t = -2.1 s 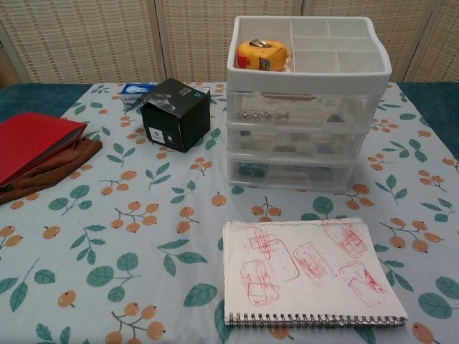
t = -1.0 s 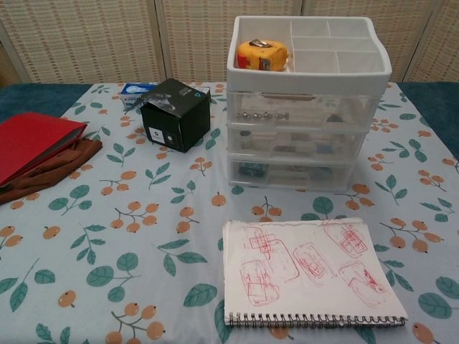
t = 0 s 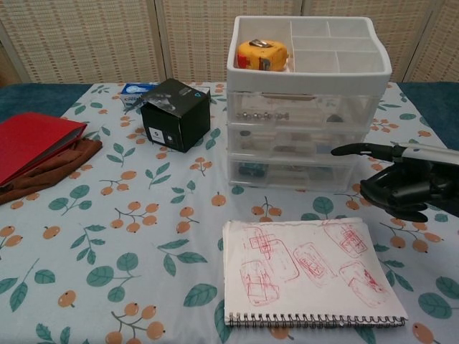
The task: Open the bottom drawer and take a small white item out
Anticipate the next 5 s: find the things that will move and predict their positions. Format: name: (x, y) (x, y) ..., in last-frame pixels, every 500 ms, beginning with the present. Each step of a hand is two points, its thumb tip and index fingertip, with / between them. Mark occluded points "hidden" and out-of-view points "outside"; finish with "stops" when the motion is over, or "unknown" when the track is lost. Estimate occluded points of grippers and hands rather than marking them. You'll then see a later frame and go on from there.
clear plastic drawer: (293, 126) (293, 126) (293, 126) (293, 127) (294, 130) (294, 133) (294, 133) (294, 133) (295, 137) (298, 154) (301, 168)
small white spool: (306, 148) (306, 148) (306, 148) (306, 149) (306, 150) (306, 153) (306, 153) (306, 153) (307, 158) (312, 176) (315, 191)
white ball: (283, 140) (283, 140) (283, 140) (283, 141) (283, 143) (284, 145) (284, 145) (284, 145) (285, 150) (287, 167) (290, 185)
robot hand: (395, 216)/(331, 152) (334, 214)/(292, 160) (314, 206)/(276, 153) (311, 207)/(271, 157) (314, 210)/(271, 162) (333, 216)/(279, 161) (360, 209)/(293, 144) (377, 197)/(310, 136) (382, 197)/(312, 147) (396, 212)/(317, 170) (412, 224)/(329, 162)

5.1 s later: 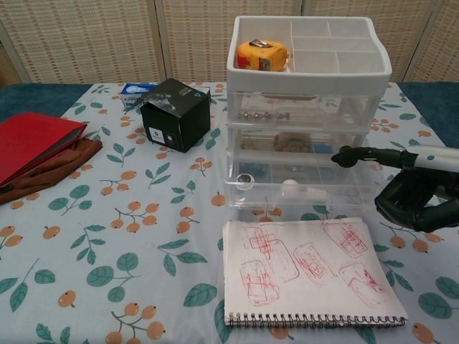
white ball: (290, 189) (293, 189) (293, 189) (293, 189) (293, 189) (293, 189) (293, 189) (280, 190) (254, 191) (245, 192) (245, 193)
robot hand: (415, 226)/(332, 159) (373, 181)/(325, 129) (334, 173)/(299, 155) (318, 175)/(288, 167) (316, 172)/(287, 168) (323, 181)/(295, 178) (326, 181)/(300, 179) (325, 181)/(290, 177) (323, 182)/(270, 174) (325, 186)/(271, 178) (324, 189)/(271, 181)

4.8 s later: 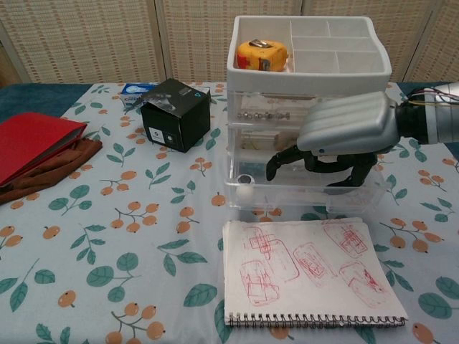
small white spool: (316, 196) (314, 197) (313, 197) (314, 196) (314, 196) (314, 196) (312, 195) (308, 181) (337, 146) (395, 149) (402, 192)
robot hand: (324, 190)/(269, 180) (321, 189)/(273, 181) (321, 189)/(275, 182) (326, 189)/(281, 184) (331, 194)/(281, 184) (334, 202)/(277, 187) (323, 199)/(282, 190) (318, 184)/(295, 177) (346, 154)/(326, 141) (402, 158)/(384, 143) (411, 193)/(386, 174)

